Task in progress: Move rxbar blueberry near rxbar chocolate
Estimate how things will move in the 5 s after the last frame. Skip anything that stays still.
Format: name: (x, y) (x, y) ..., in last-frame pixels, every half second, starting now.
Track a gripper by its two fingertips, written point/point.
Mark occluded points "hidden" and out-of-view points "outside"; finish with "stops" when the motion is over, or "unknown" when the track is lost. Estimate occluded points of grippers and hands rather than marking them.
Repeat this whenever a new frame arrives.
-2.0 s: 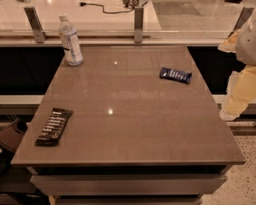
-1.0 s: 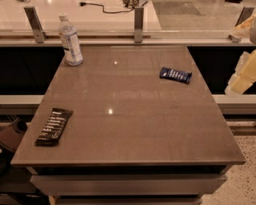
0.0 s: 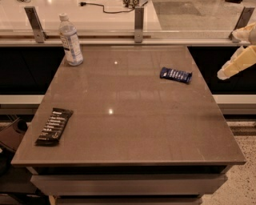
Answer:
robot gripper with yellow fingers: (220, 76)/(233, 34) (212, 76)/(226, 40) (207, 77)/(221, 45) (202, 78)/(215, 47) (195, 79)/(207, 50) (188, 80)/(198, 53) (183, 83)/(194, 57) (178, 86)/(189, 60) (172, 88)/(185, 64) (171, 85)/(182, 65) (171, 82)/(179, 65)

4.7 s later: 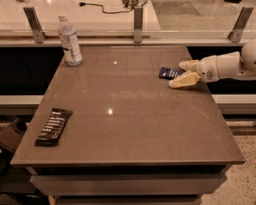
blue rxbar blueberry bar: (176, 75) (175, 75) (175, 74) (174, 72) (172, 70) (161, 74) (146, 82) (132, 88) (124, 92) (114, 97) (101, 105)
robot gripper with yellow fingers: (170, 84)/(180, 65) (171, 81)/(179, 66) (172, 78)/(177, 67) (172, 75)/(175, 66) (170, 73)/(172, 64) (160, 78)/(161, 66) (144, 86)/(145, 73) (131, 93)/(131, 79) (123, 97)/(122, 83) (112, 103)/(112, 88) (100, 110)/(98, 95)

